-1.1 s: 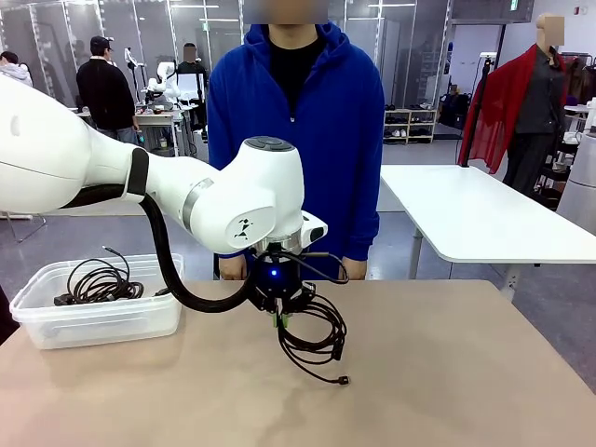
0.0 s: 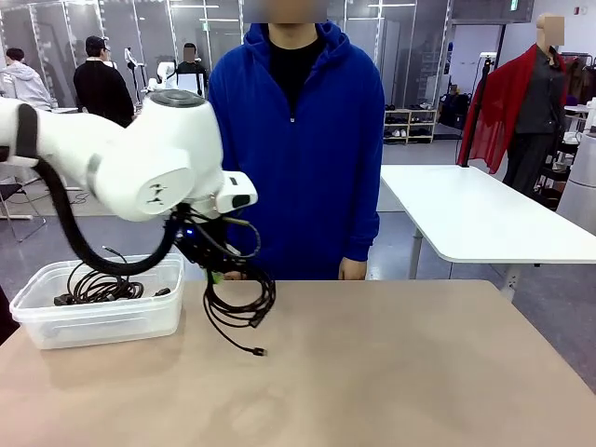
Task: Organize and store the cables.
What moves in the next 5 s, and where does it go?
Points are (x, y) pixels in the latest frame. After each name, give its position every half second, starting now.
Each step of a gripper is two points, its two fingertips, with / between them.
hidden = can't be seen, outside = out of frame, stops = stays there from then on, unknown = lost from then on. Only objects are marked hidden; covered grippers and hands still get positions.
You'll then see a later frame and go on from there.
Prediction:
coiled black cable: (239, 301) (197, 270) (172, 255) (167, 253) (151, 235) (128, 222) (115, 253) (116, 274) (118, 280) (121, 287) (121, 288)
robot's left gripper: (218, 279)/(213, 277) (168, 248)/(162, 246) (144, 232)/(139, 231) (143, 235)/(137, 233) (125, 218)/(120, 217) (102, 209)/(97, 207) (90, 239)/(85, 238) (92, 267)/(87, 266) (93, 290)/(86, 289) (101, 291)/(70, 285) (102, 280)/(65, 273)

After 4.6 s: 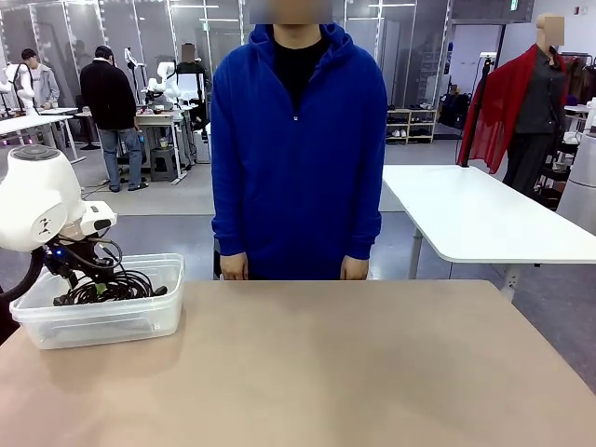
robot's left gripper: (103, 289)/(68, 282) (102, 277)/(65, 269) stops

